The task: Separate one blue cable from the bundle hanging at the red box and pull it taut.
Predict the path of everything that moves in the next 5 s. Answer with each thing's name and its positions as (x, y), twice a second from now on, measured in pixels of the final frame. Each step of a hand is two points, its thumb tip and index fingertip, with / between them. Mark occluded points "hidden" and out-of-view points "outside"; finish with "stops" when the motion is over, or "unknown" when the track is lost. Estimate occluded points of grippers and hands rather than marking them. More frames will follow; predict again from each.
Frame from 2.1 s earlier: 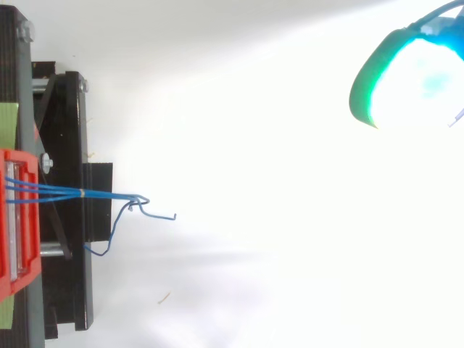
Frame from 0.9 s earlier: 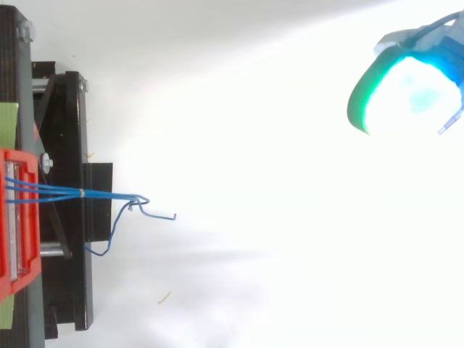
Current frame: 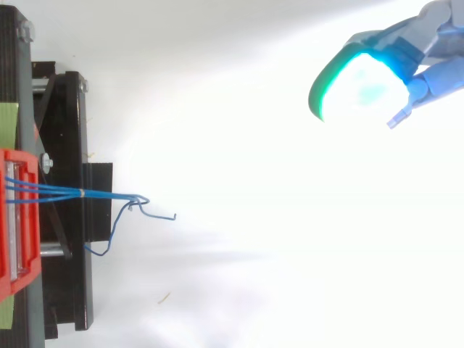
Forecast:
five-fingered robot hand: (463, 196)/(332, 125) (420, 197)/(282, 139) (355, 209)/(239, 153) (323, 185)/(225, 141) (286, 162)/(207, 125) (253, 159)/(182, 122) (188, 190)/(127, 146) (156, 210)/(100, 173) (151, 224)/(95, 191) (148, 229)/(92, 200) (145, 234)/(88, 209)

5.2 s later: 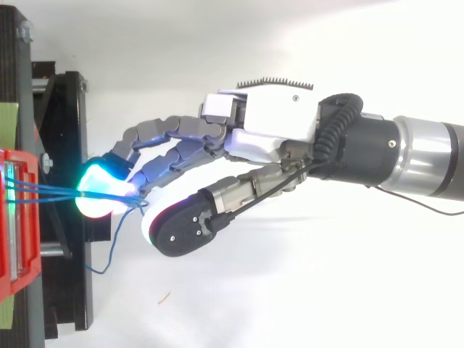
blue cable: (93, 194) (93, 194) (94, 195) (94, 196) (96, 194) (102, 191) (107, 193) (113, 198) (115, 200) stops
blue cable: (104, 199) (105, 200) (105, 201) (105, 202) (106, 199) (108, 196) (110, 197) (112, 201) (112, 204) (113, 207) (115, 208)
blue cable: (81, 197) (82, 198) (83, 199) (83, 199) (86, 199) (89, 197) (93, 199) (97, 204) (99, 208) (99, 213) (102, 214)
small tan band: (83, 194) (83, 195) (83, 196) (83, 196) (83, 195) (84, 192) (87, 194) (91, 198) (95, 202) (103, 207) (112, 208)
five-fingered robot hand: (144, 236)/(87, 212) (141, 237)/(86, 217) (138, 237)/(84, 220) (138, 239)/(83, 223) (137, 236)/(81, 222) (131, 233)/(80, 221) (126, 233)/(82, 224) (122, 237)/(87, 231) (122, 237)/(91, 235) (128, 237)/(100, 240) (139, 245)/(112, 241)

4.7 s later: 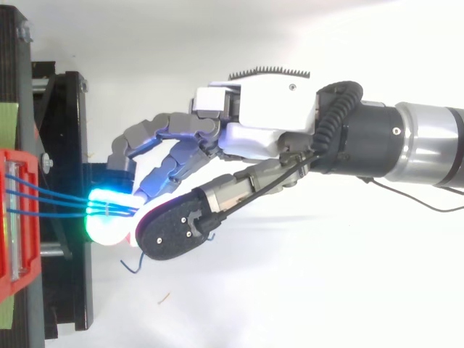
blue cable: (112, 205) (119, 203) (119, 201) (118, 205) (118, 205) (120, 208) (124, 210) stops
blue cable: (113, 209) (116, 207) (116, 207) (117, 210) (118, 210) (118, 213) stops
blue cable: (99, 215) (103, 213) (104, 213) (104, 216) (105, 216) (105, 220) (107, 222) (107, 227) stops
small tan band: (107, 210) (115, 207) (124, 207) (126, 211) (127, 211) (130, 214) (137, 216) (141, 219) stops
five-fingered robot hand: (132, 238)/(105, 241) (144, 249)/(117, 241) (134, 220)/(124, 241) (136, 227)/(125, 241) (145, 238)/(126, 239) (148, 249)/(128, 244) (142, 238)/(132, 248) (142, 242)/(135, 249) (151, 256)/(135, 249) (144, 242)/(135, 248) (142, 239)/(136, 247)

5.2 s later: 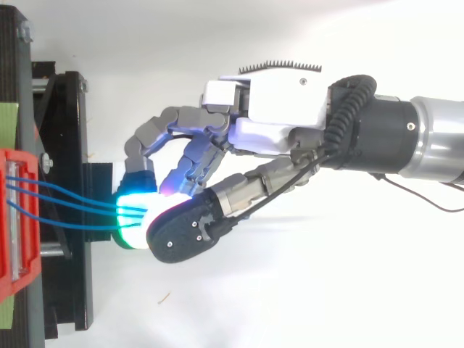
blue cable: (107, 228) (108, 225) (108, 228) (107, 232) (107, 236) (106, 241) (106, 245) (106, 240) (106, 239) (105, 238) (105, 234)
small tan band: (146, 217) (153, 215) (154, 214) stops
five-fingered robot hand: (144, 243)/(136, 246) (159, 264)/(143, 245) (160, 262)/(144, 244) (156, 255)/(145, 243) (153, 248)/(146, 243) (161, 258)/(146, 242) (164, 261)/(145, 241) (145, 231)/(143, 241) (155, 253)/(143, 241) (166, 266)/(143, 240) (165, 261)/(144, 238)

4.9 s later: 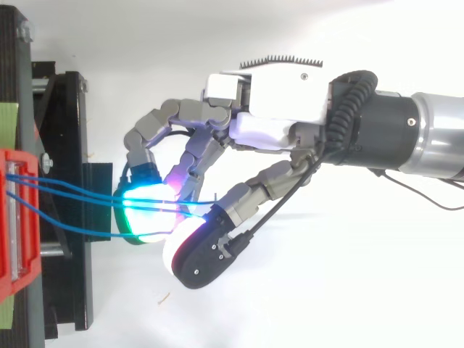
blue cable: (122, 206) (120, 199) (120, 202) (119, 205) (116, 211) (113, 215) (107, 220) (99, 223) (96, 223) (95, 222) (93, 220)
blue cable: (105, 235) (104, 231) (106, 232) (107, 234) (104, 235) (99, 238) (92, 241) (87, 240) (85, 240) stops
small tan band: (157, 216) (159, 212) hidden hidden hidden hidden (163, 240) (157, 238) (152, 237) (149, 235) (146, 233)
five-fingered robot hand: (167, 267)/(144, 239) (155, 239)/(141, 232) (153, 230)/(138, 230) (151, 225)/(137, 228) (147, 233)/(138, 230) (152, 240)/(139, 232) (166, 253)/(145, 232) (160, 242)/(146, 230) (152, 227)/(143, 229) (150, 223)/(143, 228) (146, 219)/(144, 227)

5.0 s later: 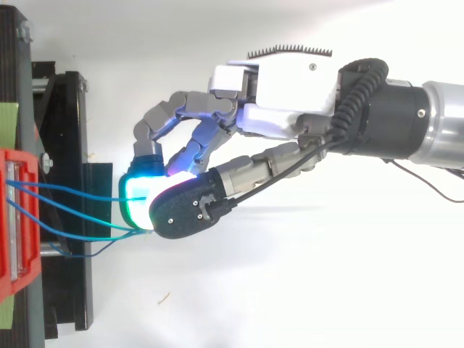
five-fingered robot hand: (146, 219)/(144, 227) (149, 228)/(143, 228) (154, 226)/(146, 224) (156, 228)/(147, 224) (155, 225)/(148, 223) (153, 217)/(149, 223) (150, 203)/(154, 223) (151, 212)/(154, 226) (154, 211)/(156, 223) (159, 210)/(162, 221) (162, 211)/(165, 222)

